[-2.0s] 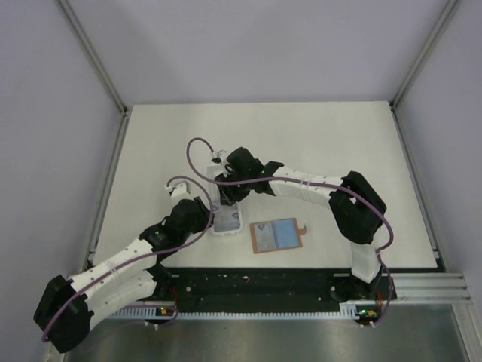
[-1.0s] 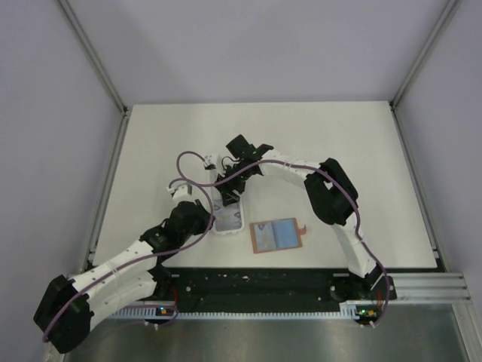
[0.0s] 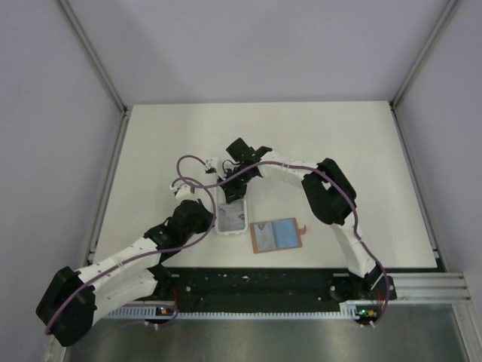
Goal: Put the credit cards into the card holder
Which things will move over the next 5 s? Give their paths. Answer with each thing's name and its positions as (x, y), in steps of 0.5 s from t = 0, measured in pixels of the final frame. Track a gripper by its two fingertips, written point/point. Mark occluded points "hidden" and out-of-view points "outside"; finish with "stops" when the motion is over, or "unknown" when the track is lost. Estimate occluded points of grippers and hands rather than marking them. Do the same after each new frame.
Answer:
white plastic tray: (230, 198) (235, 206) (237, 209) (239, 213) (242, 215) (244, 215) (243, 214) (240, 215) (233, 217) stops
grey card with black stripe: (231, 213) (231, 221) (231, 225) (232, 228) (232, 231) hidden hidden hidden (222, 233) (224, 231) (229, 222)
grey card with black stripe: hidden hidden hidden hidden hidden hidden hidden hidden (222, 233) (224, 231) (229, 222)
grey patterned card: (231, 219) (230, 226) (229, 230) (229, 233) (229, 235) hidden hidden hidden (221, 237) (224, 234) (227, 229)
robot's left gripper: (214, 216)/(214, 216) (214, 217)/(214, 217) (212, 220)/(212, 220) (204, 210)/(205, 210) (182, 206)/(183, 206) (185, 205)/(185, 205) stops
robot's right gripper: (226, 204)/(227, 204) (230, 217)/(230, 217) (231, 223)/(231, 223) (229, 227)/(233, 217) (219, 241)/(229, 223) (215, 244)/(227, 224) (217, 248)/(225, 233) (218, 244)/(220, 240) (217, 238)/(217, 238) (221, 235)/(221, 235) (223, 226)/(223, 226)

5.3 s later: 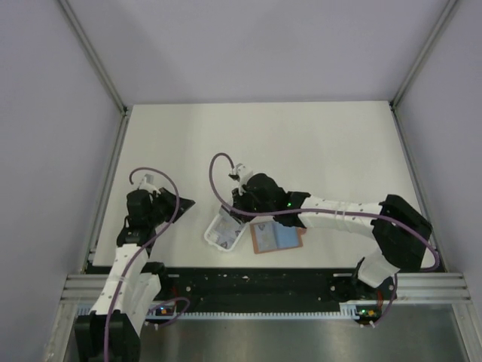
grey card with black stripe: (232, 216) (235, 204) (230, 197) (230, 196) (231, 196) (232, 195) (232, 195) (233, 195) (237, 199) (243, 199) (246, 195)
grey card with black stripe: (232, 216) (235, 204) (230, 197) (230, 196) (230, 196) (231, 195) (231, 195) (231, 195) (232, 200) (231, 214) (227, 225)
robot's left gripper: (192, 203)/(193, 202) (200, 195)/(205, 192) (216, 200)/(219, 199) (225, 197)/(227, 197) (228, 195)/(228, 195) (228, 195)/(228, 195) (228, 195)/(228, 195) (228, 195)/(228, 195) (230, 195)/(230, 195) (228, 201)/(231, 199) (224, 209)/(230, 206)
robot's right gripper: (231, 212)/(231, 212) (238, 200)/(238, 200) (234, 191)/(234, 191) (234, 193)/(234, 193) (236, 191)/(238, 192) (238, 192)/(239, 193) (242, 191)/(242, 191) (242, 192)/(242, 192) (244, 193)/(244, 193) (248, 198)/(248, 198) (260, 196)/(260, 196)

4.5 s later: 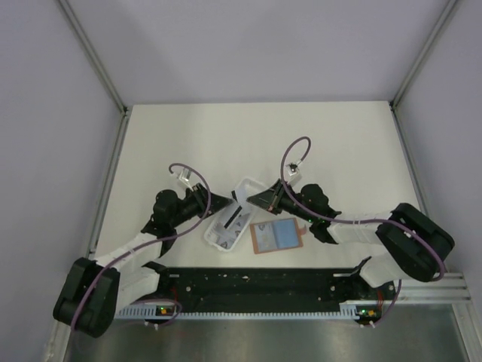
grey card with black stripe: (243, 198) (246, 195) (242, 197) (242, 199) (246, 199) (253, 200) (259, 205) (262, 207) (270, 212) (282, 225) (292, 240)
grey card with black stripe: (230, 216) (227, 226) (224, 233) stops
robot's left gripper: (228, 202)/(231, 200) (223, 209)/(230, 206) (222, 195)/(228, 195) (230, 197)/(234, 199) (241, 195)/(241, 195) (247, 196)/(247, 196) (256, 202)/(256, 202) (258, 204)/(258, 204) (252, 200)/(254, 203) (244, 201)/(247, 205) (245, 201)/(248, 205)
robot's right gripper: (248, 198)/(248, 198) (261, 195)/(261, 195) (252, 193)/(252, 193) (251, 195)/(251, 195) (254, 196)/(254, 196) (258, 203)/(259, 200) (259, 208)/(260, 206) (261, 208)/(261, 208) (268, 207)/(268, 207) (282, 230)/(282, 230) (292, 241)/(292, 241)

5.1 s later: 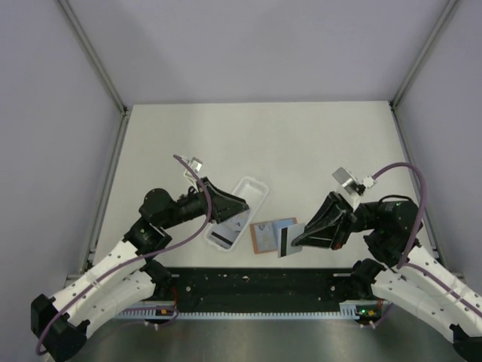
grey card with black stripe: (291, 240) (300, 185) (297, 169) (300, 186) (303, 204) (304, 220) (302, 230) (301, 230) (300, 230) (302, 230) (295, 233)
robot's left gripper: (245, 201)/(248, 205) (245, 201)/(248, 205) (245, 200)/(247, 203) (246, 200)/(249, 202) (255, 211)/(259, 212) (266, 220)/(271, 222) (267, 224)/(273, 225) (282, 228)/(287, 230) (286, 234)/(286, 234) (275, 237)/(275, 237) (275, 237)/(275, 237)
robot's right gripper: (290, 240)/(290, 240) (298, 186)/(298, 186) (297, 169)/(297, 169) (297, 173)/(297, 173) (297, 195)/(297, 195) (306, 228)/(306, 228) (301, 231)/(301, 231) (300, 229)/(300, 229) (300, 229)/(300, 229) (301, 228)/(301, 228) (294, 225)/(294, 225)

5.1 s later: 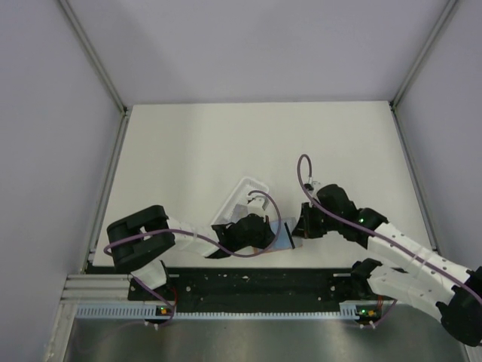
grey card with black stripe: (293, 234) (295, 247) (296, 248) (295, 249) (295, 250) (297, 249) (298, 249) (298, 249) (295, 250) (295, 248) (296, 244)
robot's right gripper: (293, 233)/(293, 233) (294, 245)/(294, 245) (296, 246)/(296, 246) (293, 247)/(293, 247) (294, 247)/(294, 247) (298, 247)/(298, 247) (299, 247)/(299, 247) (299, 246)/(299, 246) (294, 248)/(294, 248) (298, 243)/(298, 243) (295, 242)/(295, 242)

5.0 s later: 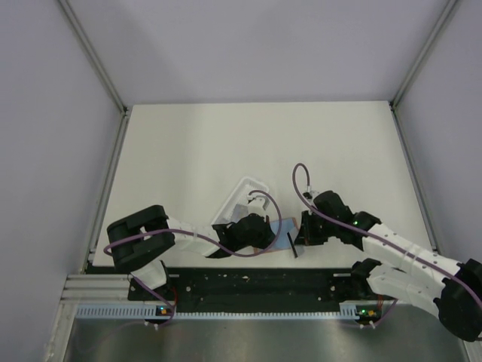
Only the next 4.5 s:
white plastic tray: (236, 213) (236, 213) (236, 213) (236, 213) (236, 213) (237, 213) (238, 213) (234, 212) (229, 209) (226, 207)
grey card with black stripe: (296, 244) (296, 246) (294, 247) (291, 246) (288, 242) (285, 239) (283, 235) stops
grey patterned card: (236, 218) (236, 218) (236, 218) (236, 218) (236, 218) hidden hidden hidden hidden (223, 211)
robot's left gripper: (275, 237)/(275, 237) (275, 237)/(275, 237) (275, 237)/(275, 237) (275, 237)/(275, 237) (275, 233)/(275, 233) (264, 224)/(264, 224) (259, 232)/(259, 232) (245, 229)/(245, 229) (239, 232)/(239, 232) (247, 232)/(247, 232)
robot's right gripper: (295, 242)/(295, 242) (295, 244)/(295, 244) (294, 245)/(294, 245) (291, 246)/(291, 246) (286, 241)/(286, 241) (278, 240)/(278, 240) (280, 234)/(280, 234) (281, 231)/(281, 231) stops

